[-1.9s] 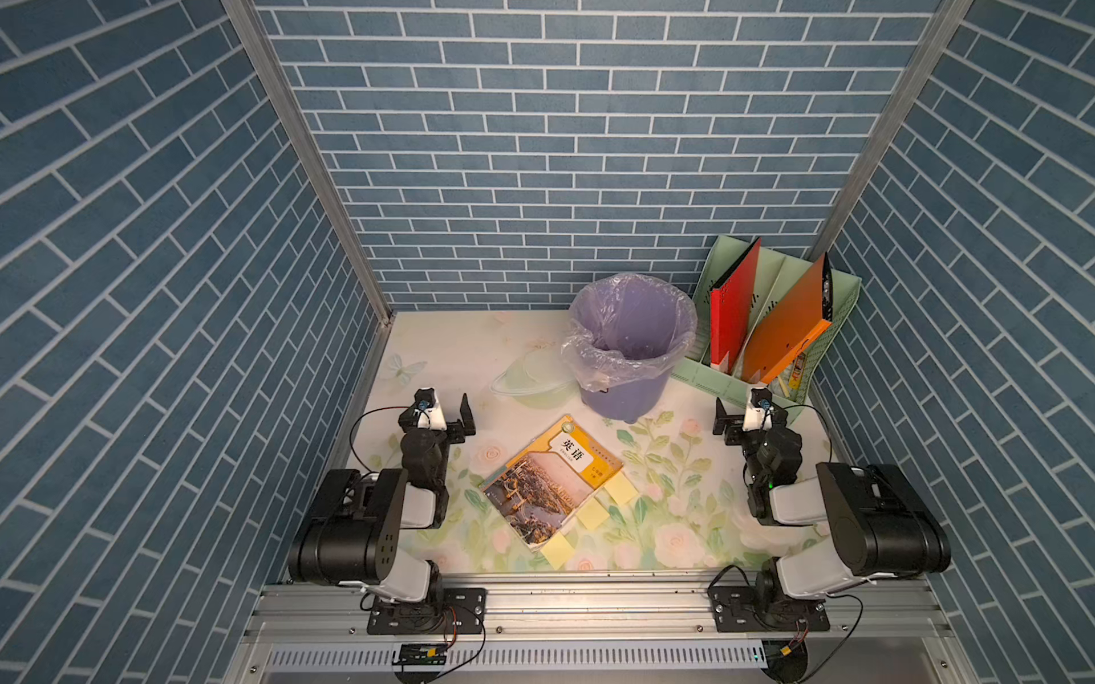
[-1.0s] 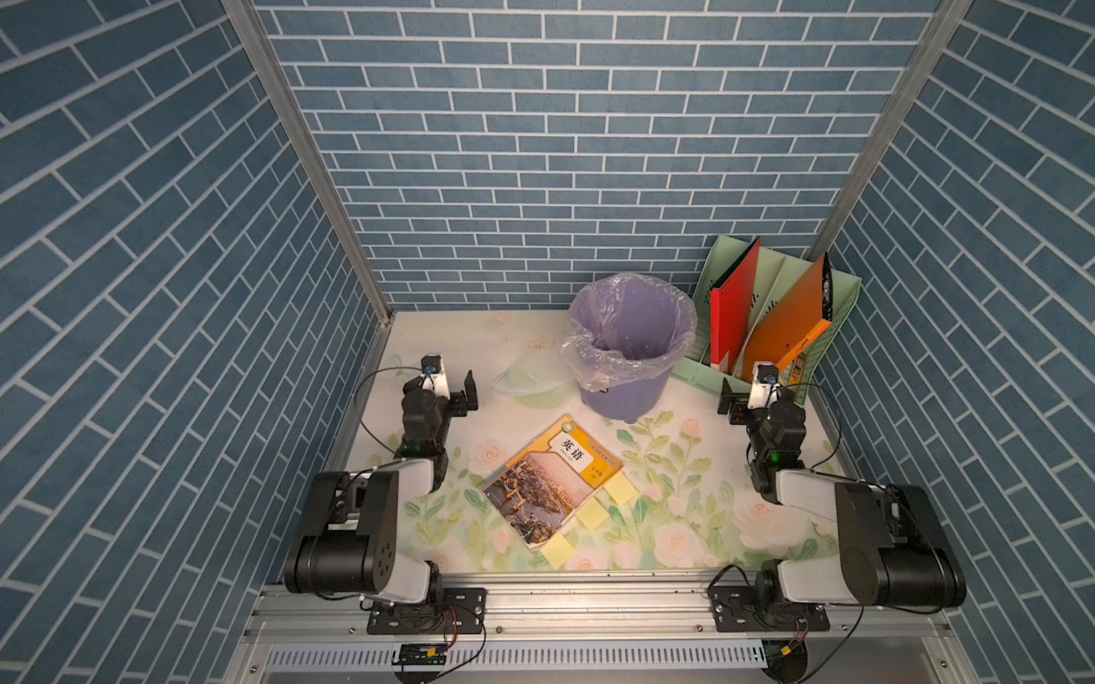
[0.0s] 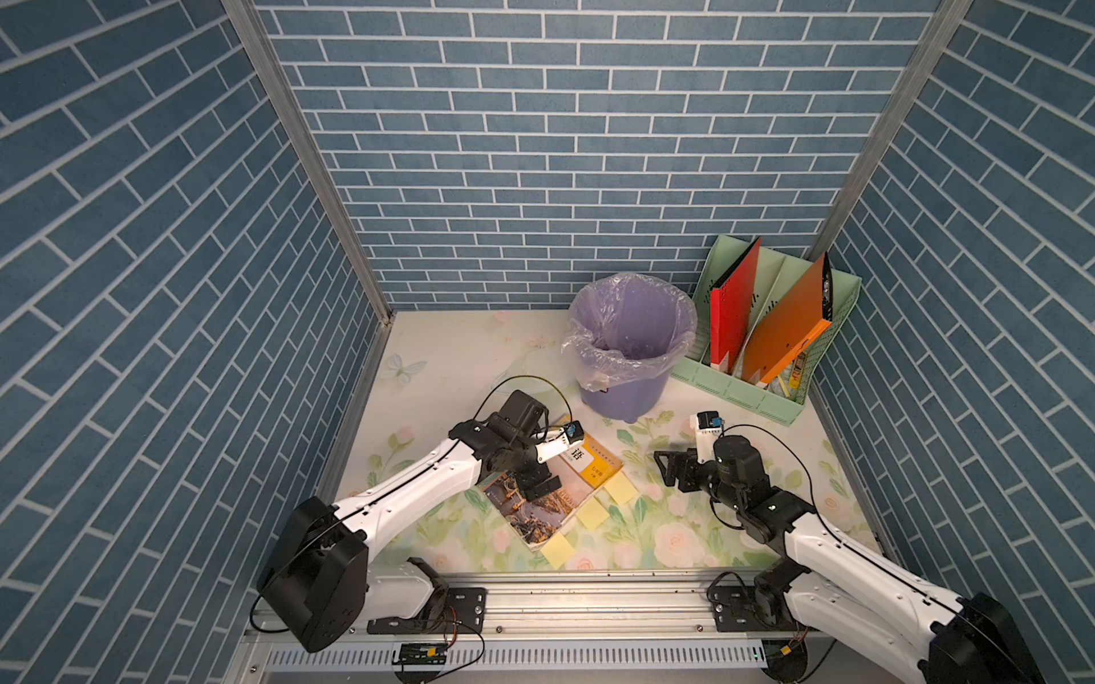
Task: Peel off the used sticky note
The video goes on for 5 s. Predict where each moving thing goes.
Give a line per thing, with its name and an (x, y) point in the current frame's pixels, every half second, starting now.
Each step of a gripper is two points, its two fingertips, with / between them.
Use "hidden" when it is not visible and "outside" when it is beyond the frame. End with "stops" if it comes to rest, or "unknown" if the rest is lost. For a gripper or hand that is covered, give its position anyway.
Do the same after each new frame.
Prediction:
robot's left gripper: (543, 444)/(558, 485) (522, 443)/(542, 482) (515, 445)/(536, 483) (527, 449)/(546, 488) (532, 445)/(550, 485) (579, 468)/(590, 510) (582, 461)/(593, 494) (596, 449)/(610, 479) stops
robot's right gripper: (655, 456)/(686, 453) (617, 475)/(644, 469) (573, 469)/(597, 461) (614, 435)/(643, 433) (608, 413)/(633, 411) (634, 448)/(661, 446) (643, 462)/(668, 462) (647, 469)/(671, 468) stops

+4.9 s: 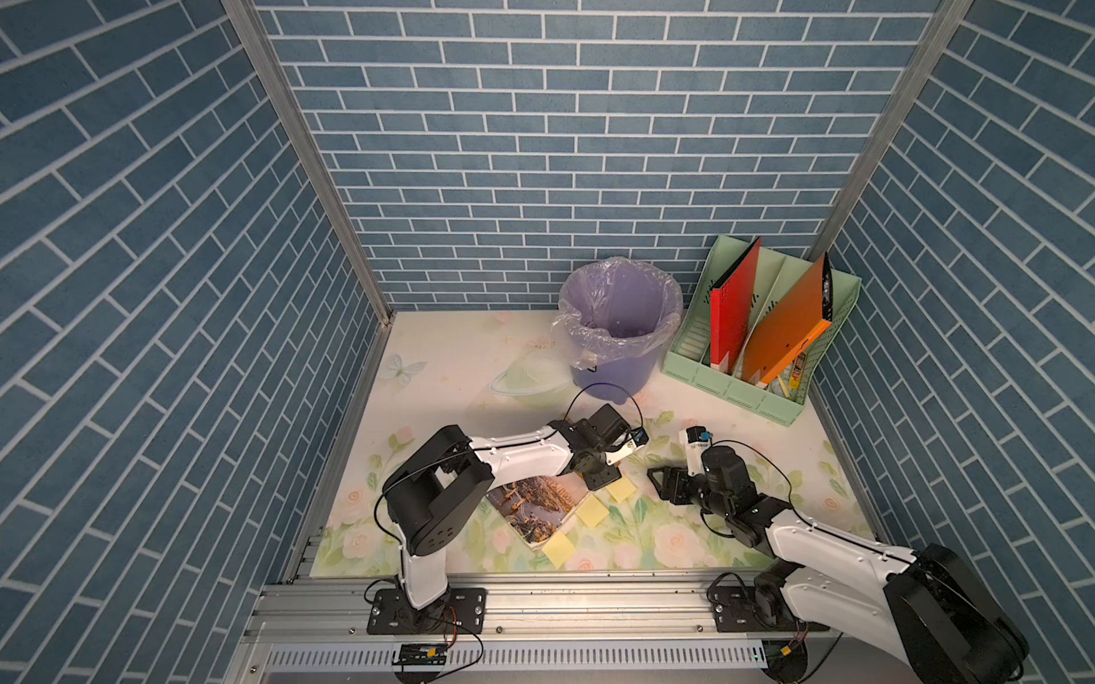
yellow sticky note: (619, 489) (618, 481) (613, 474) (611, 470) (611, 470) (611, 470) hidden hidden hidden hidden (604, 467)
robot's left gripper: (600, 454)/(610, 476) (602, 459)/(604, 465) (597, 447)/(597, 448) (575, 427)/(576, 428) (495, 387)/(496, 388) (484, 382)/(500, 396) (478, 428)/(492, 439) (487, 437)/(499, 449) (491, 438)/(503, 450) (492, 435)/(505, 447) (473, 383)/(495, 398)
robot's right gripper: (649, 472)/(672, 473) (649, 473)/(670, 474) (644, 474)/(665, 474) (630, 468)/(647, 470) (615, 445)/(633, 445) (588, 456)/(605, 462) (580, 463)/(597, 471) (576, 461)/(591, 469) (567, 449)/(581, 457) (565, 451)/(577, 457) (544, 425)/(545, 426)

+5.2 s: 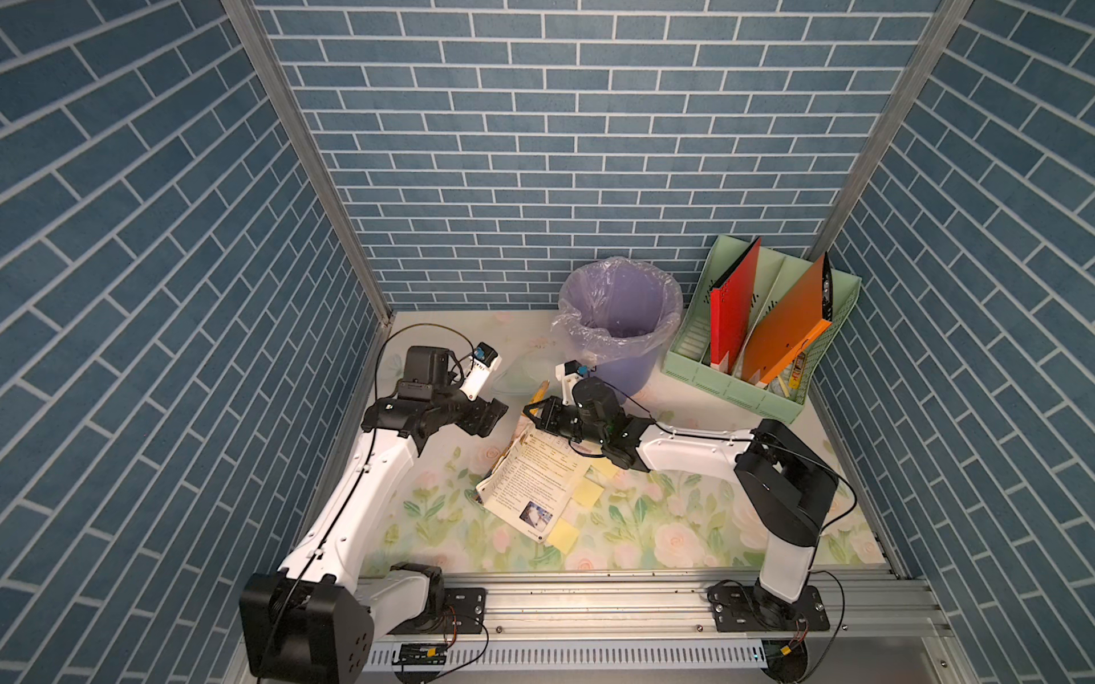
orange textbook: (536, 472) (524, 467) (515, 451) stops
robot's left gripper: (477, 391)/(506, 409) (478, 424)/(494, 434) (464, 420)/(464, 421) (434, 395)/(462, 412) (454, 397)/(480, 415) (460, 426)/(482, 443) stops
robot's right gripper: (524, 410)/(525, 410) (503, 400)/(504, 400) (515, 408)/(536, 416) (573, 425)/(595, 437) (575, 426)/(597, 439) (581, 434)/(602, 447) (573, 426)/(591, 438) (580, 435)/(599, 447) (576, 429)/(593, 441) stops

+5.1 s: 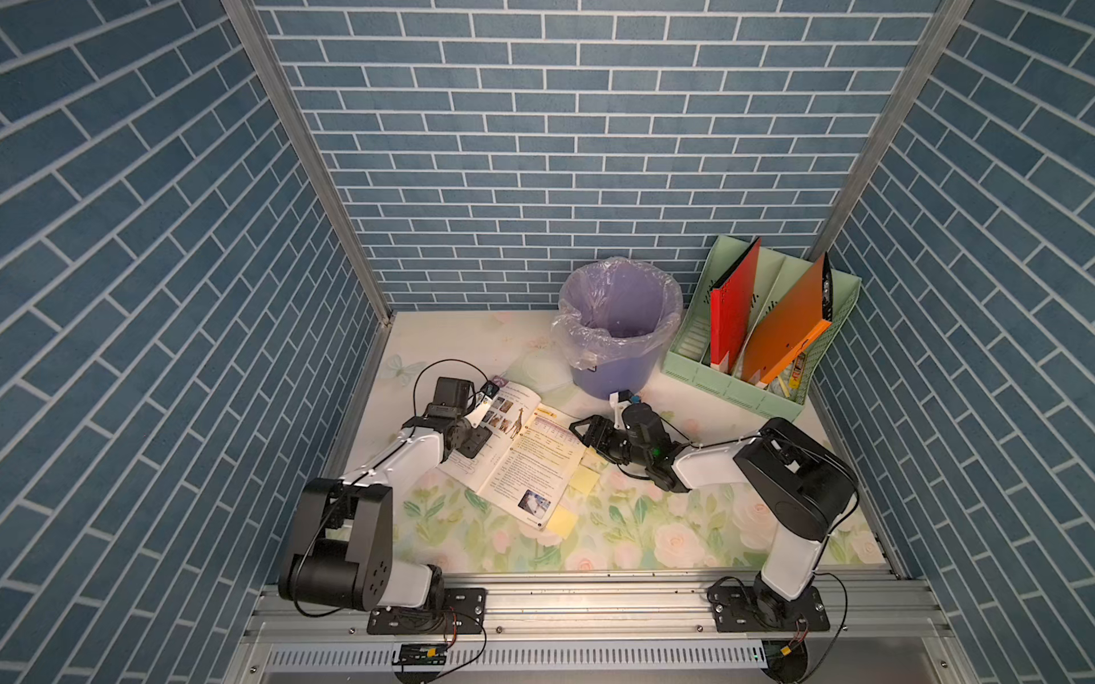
robot's left gripper: (459, 420)/(481, 436) (459, 420)/(481, 437) (459, 386)/(489, 406) (469, 397)/(500, 413) (481, 408)/(510, 425) (487, 408)/(515, 429) (479, 417)/(485, 422) (470, 426)/(476, 431) (427, 424)/(452, 442) (463, 371)/(491, 393) (539, 433)/(553, 453)
robot's right gripper: (570, 427)/(587, 439) (570, 430)/(571, 431) (546, 407)/(547, 407) (510, 385)/(511, 386) (503, 379)/(505, 381) (500, 382)/(503, 384) (502, 389)/(510, 394) (514, 390)/(537, 402) (594, 420)/(617, 432) (593, 436)/(613, 446) (595, 439)/(610, 449)

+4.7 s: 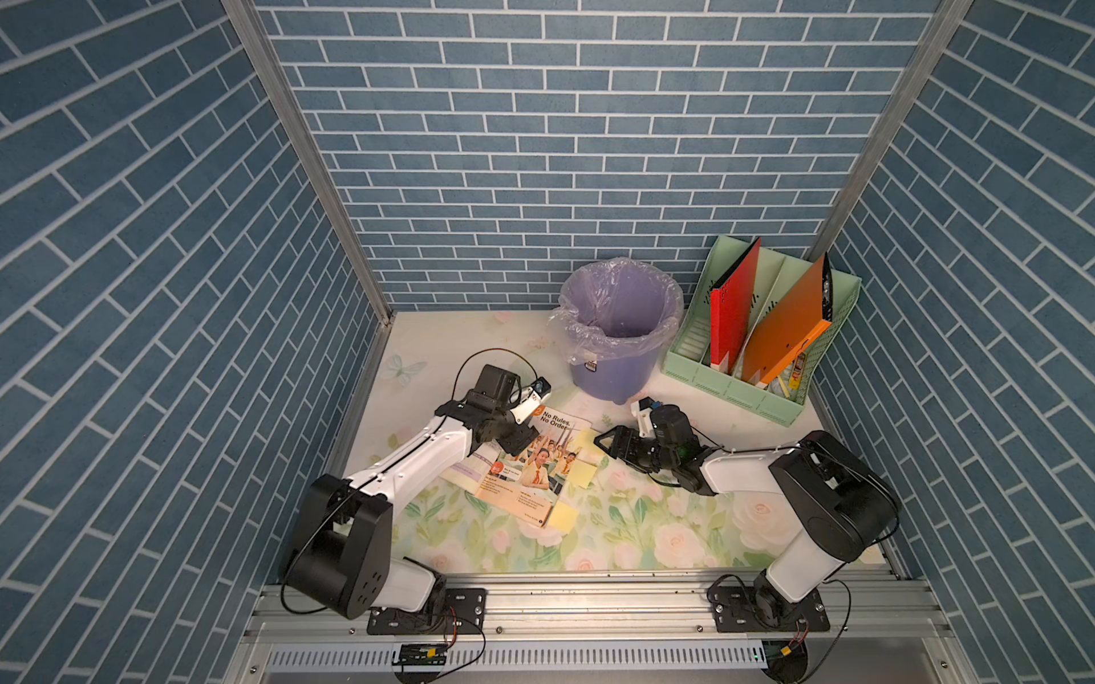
robot's left gripper: (513, 412)/(533, 435) (545, 439)/(558, 458) (543, 438)/(556, 457) (541, 435)/(554, 454) (540, 433)/(553, 453) (538, 433)/(551, 452) (536, 436)/(549, 455) (534, 436)/(549, 452) (535, 436)/(549, 452) (543, 436)/(558, 451) (545, 438)/(560, 453)
robot's right gripper: (596, 440)/(615, 451) (595, 437)/(607, 445) (592, 432)/(596, 435) (592, 430)/(593, 431) (591, 428)/(592, 428) (587, 422)/(601, 431) (612, 439)/(631, 417) (616, 470)/(617, 445) (595, 458)/(592, 444) (590, 447)/(589, 445) (591, 443)/(591, 442)

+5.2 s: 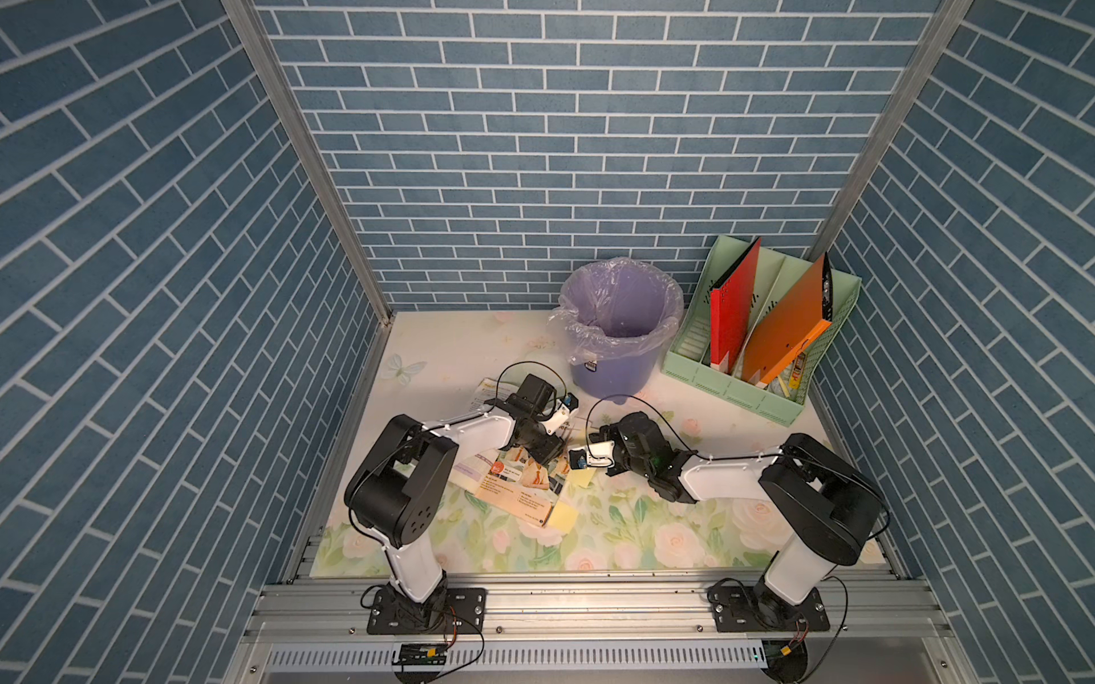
yellow sticky note: (587, 443) (587, 443) (587, 443) (587, 443) (587, 443) (589, 441) (592, 407) (604, 388) hidden hidden hidden
robot's left gripper: (545, 438)/(560, 453) (544, 437)/(559, 453) (544, 437)/(558, 452) (543, 436)/(558, 452) (542, 435)/(557, 452) (541, 435)/(556, 451) (540, 435)/(555, 451) (531, 427)/(549, 446) (519, 421)/(539, 439) (512, 427)/(532, 446) (512, 428)/(532, 446)
robot's right gripper: (592, 436)/(592, 435) (599, 447)/(600, 418) (604, 456)/(599, 436) (590, 436)/(590, 434) (590, 429)/(590, 428) (594, 424)/(594, 423) (599, 412)/(600, 411) (618, 398)/(618, 397) (609, 308)/(610, 307) (610, 310)/(614, 306) (612, 306)/(633, 287)

